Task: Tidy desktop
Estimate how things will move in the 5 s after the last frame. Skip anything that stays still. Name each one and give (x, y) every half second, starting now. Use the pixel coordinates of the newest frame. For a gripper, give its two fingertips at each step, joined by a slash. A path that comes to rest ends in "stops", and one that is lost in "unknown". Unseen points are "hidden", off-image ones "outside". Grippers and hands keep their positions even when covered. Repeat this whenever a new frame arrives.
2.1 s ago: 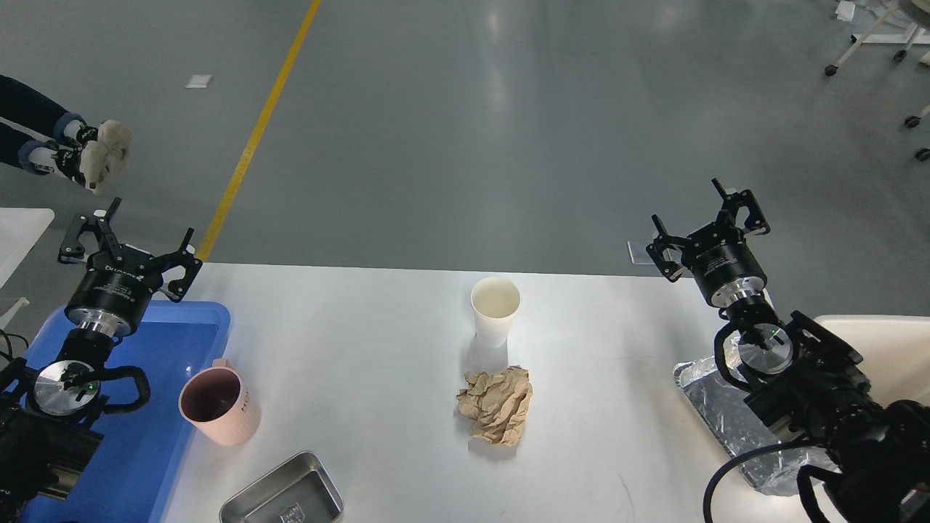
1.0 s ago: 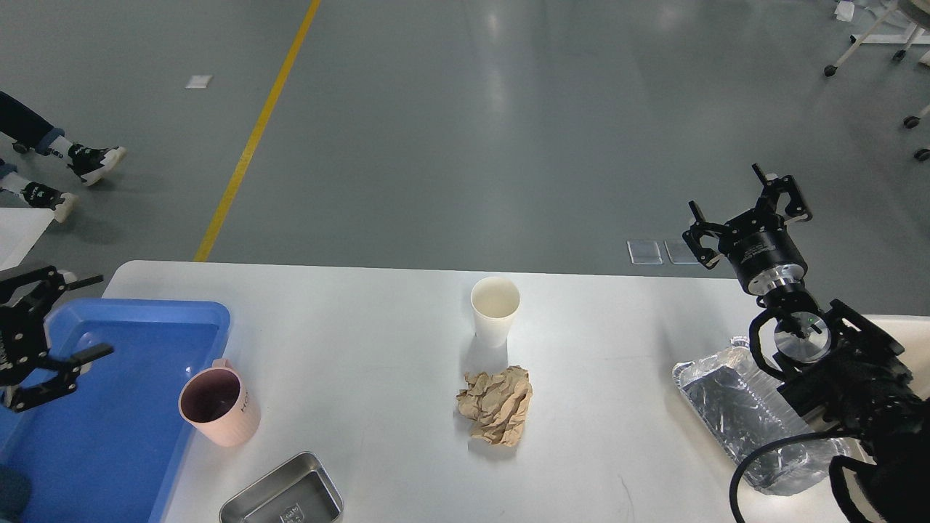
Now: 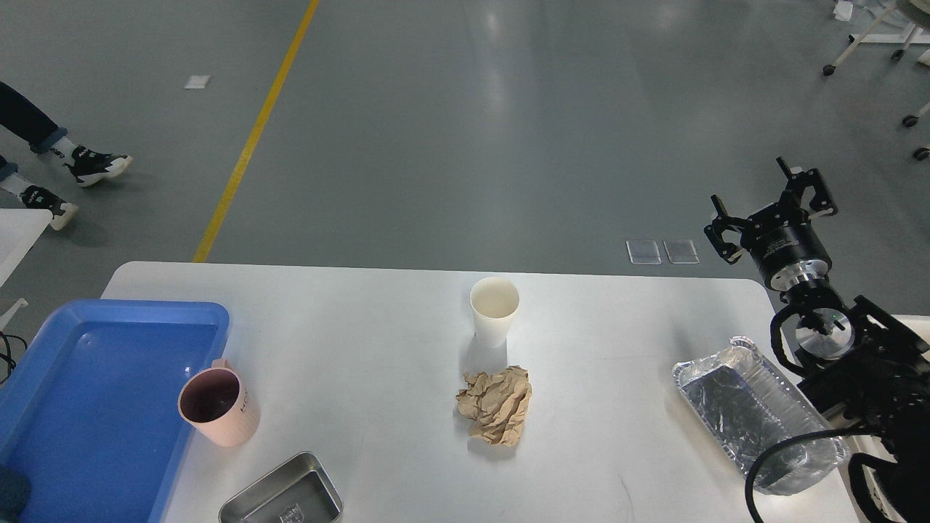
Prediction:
pink mug: (219, 404) (219, 404) (219, 404) (219, 404) (219, 404) (219, 405) (219, 405) (187, 402) (98, 410) (0, 457) (14, 476)
robot's left gripper: outside (9, 402)/outside (2, 393)/outside (118, 395)/(60, 447) (184, 391)/(135, 436) (187, 429)/(181, 434) (183, 422)/(183, 422) (184, 409)/(184, 409) (48, 429)/(48, 429) outside outside
robot's right gripper: (772, 156)/(713, 191) (779, 155)/(720, 190) (779, 157)/(720, 192) (777, 162)/(718, 197) (774, 167)/(717, 202) (777, 170)/(720, 206) (775, 171)/(719, 206) (775, 170)/(718, 205) (789, 161)/(730, 197) (811, 149)/(751, 187) (802, 155)/(743, 193)

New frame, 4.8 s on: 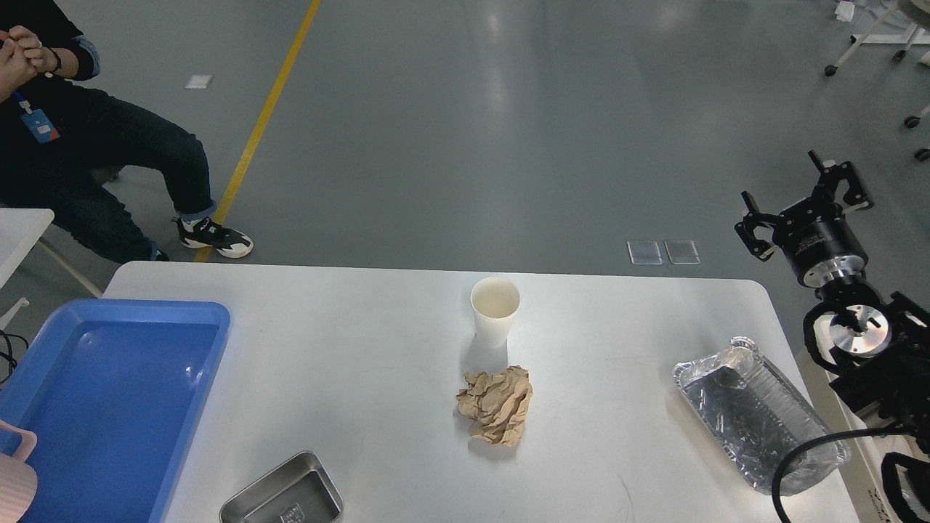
pink mug: (0, 482) (36, 466) (64, 471) (86, 476) stops
robot's left gripper: outside outside (18, 499)/(18, 499) (61, 481)/(27, 505) (75, 448)/(17, 498) (16, 379)/outside (19, 255)/outside (122, 233)/(92, 277) (108, 339)/(50, 367) (8, 382)/outside (21, 391)/outside
robot's right gripper: (805, 150)/(745, 188) (799, 160)/(741, 197) (797, 165)/(739, 202) (796, 164)/(738, 201) (796, 166)/(739, 203) (796, 167)/(738, 205) (796, 168)/(738, 206) (795, 168)/(738, 205) (795, 167)/(738, 204) (801, 160)/(743, 198) (802, 160)/(744, 197)

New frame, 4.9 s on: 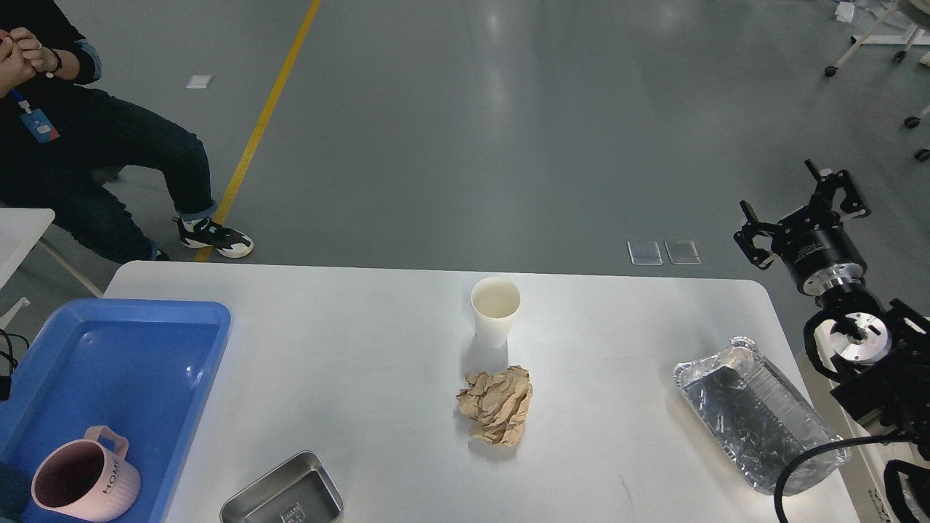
stainless steel tray: (282, 506) (282, 506) (282, 506) (282, 506) (282, 506) (282, 506) (282, 506) (282, 506) (276, 484) (283, 459) (288, 441)
robot's left gripper: (13, 386)/outside (141, 424)/(74, 440) (227, 433)/(165, 447) (252, 449)/(190, 461) (300, 444)/(239, 452) (297, 463)/(236, 466) (292, 473)/(230, 474) (281, 477)/(240, 478) (249, 478)/(245, 478) (250, 471)/(250, 471) (247, 405)/(247, 405)
robot's right gripper: (802, 159)/(744, 197) (801, 163)/(743, 200) (801, 169)/(744, 207) (799, 172)/(742, 209) (803, 177)/(746, 214) (805, 178)/(747, 215) (808, 181)/(751, 217) (820, 183)/(761, 219) (826, 182)/(767, 219) stops

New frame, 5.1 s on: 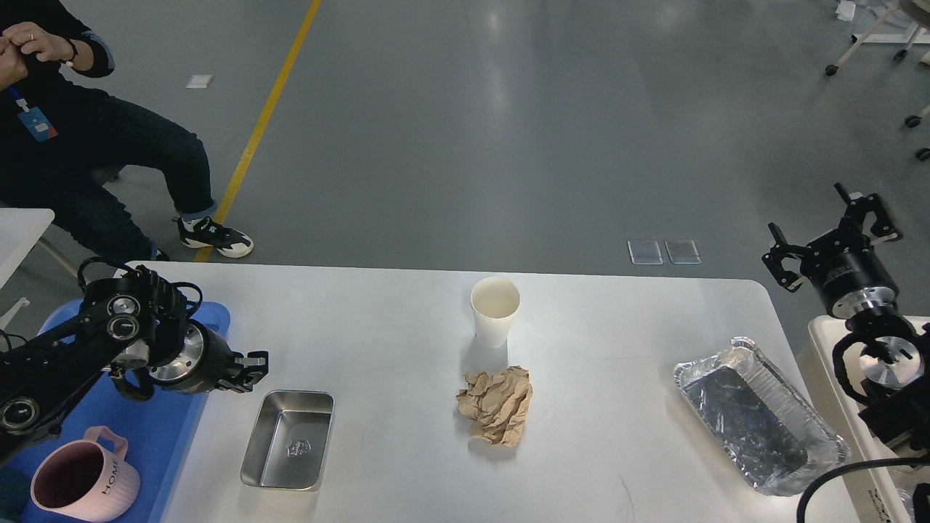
robot's left gripper: (246, 385)/(246, 385) (270, 389)/(210, 398) (246, 290)/(195, 323) (227, 174)/(212, 222) (233, 167)/(247, 220) (204, 157)/(227, 211) (263, 299)/(230, 333) (98, 321)/(39, 334) (25, 299)/outside (1, 301)/outside (26, 361)/outside
robot's right gripper: (832, 183)/(773, 219) (833, 184)/(773, 221) (828, 181)/(769, 218) (836, 178)/(776, 215) (840, 178)/(780, 216) (839, 181)/(779, 218) (846, 181)/(785, 218) (847, 181)/(787, 219) stops

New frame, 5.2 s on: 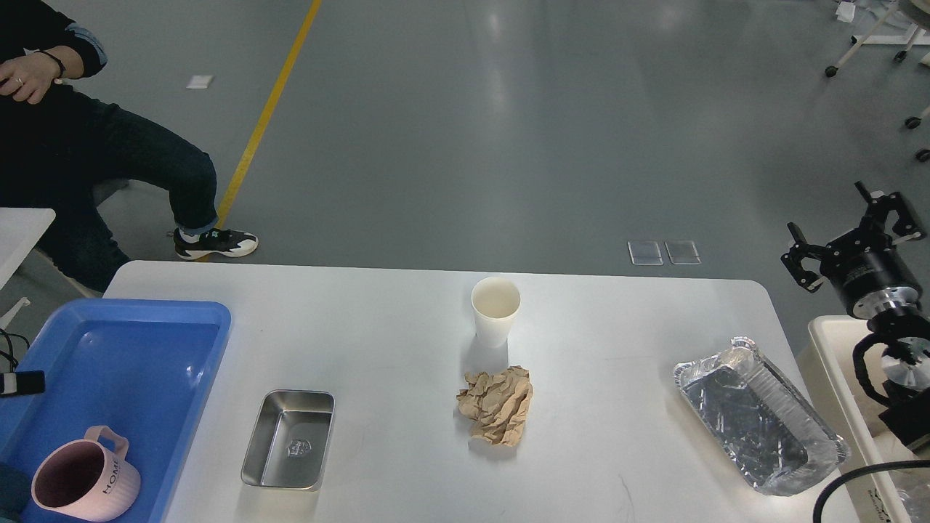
stainless steel tray: (288, 440) (288, 440) (288, 440) (288, 440) (288, 440) (290, 440) (294, 442) (275, 440) (252, 438) (201, 424) (61, 372)
robot's left gripper: (61, 382)/(10, 396) (182, 369)/(134, 375) (257, 393)/(211, 397) (286, 413)/(239, 415) (293, 415)/(248, 416) (298, 426)/(272, 425) (292, 426)/(275, 425) (282, 424)/(282, 424) (275, 420)/(275, 420) (182, 406)/(182, 406) outside
robot's right gripper: (852, 181)/(791, 219) (851, 187)/(791, 224) (852, 191)/(792, 228) (855, 196)/(795, 233) (855, 196)/(795, 233) (860, 198)/(800, 235) (860, 199)/(800, 236) (859, 200)/(799, 237) (857, 201)/(797, 238) (866, 198)/(805, 235) (867, 196)/(807, 233)

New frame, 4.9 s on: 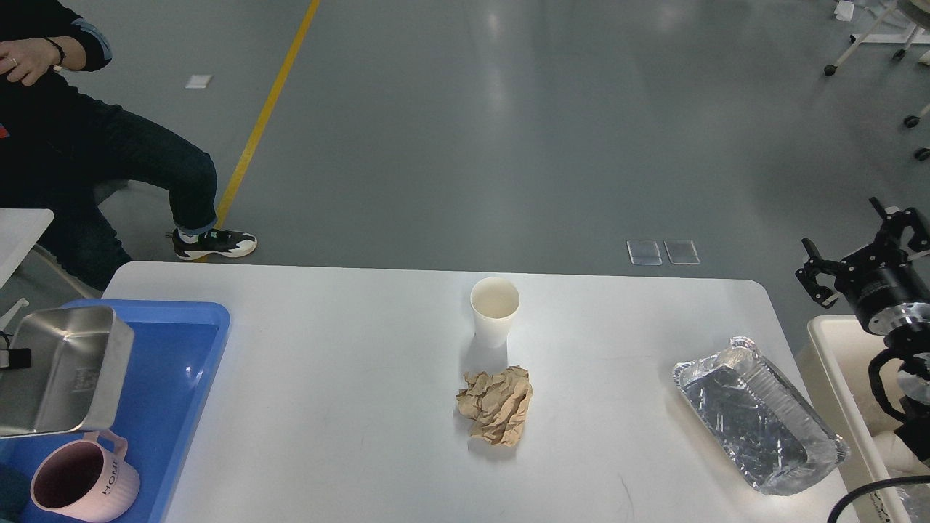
stainless steel tray: (61, 372) hidden hidden (32, 279) (87, 326) (72, 357) (86, 360) (114, 359) (123, 355) stops
robot's left gripper: (32, 355)/(32, 355) outside outside (23, 316)/(23, 316) (54, 356)/(54, 356) (40, 386)/(40, 386) (55, 392)/(55, 392) (84, 380)/(79, 397) (72, 326)/(67, 381) (46, 199)/(73, 259) (111, 109)/(179, 153)
robot's right gripper: (867, 197)/(807, 234) (864, 189)/(802, 227) (857, 189)/(797, 227) (835, 194)/(778, 233) (823, 197)/(767, 235) (817, 198)/(761, 235) (816, 198)/(761, 236) (819, 197)/(764, 235) (822, 197)/(767, 235) (827, 188)/(771, 227) (829, 189)/(774, 229)

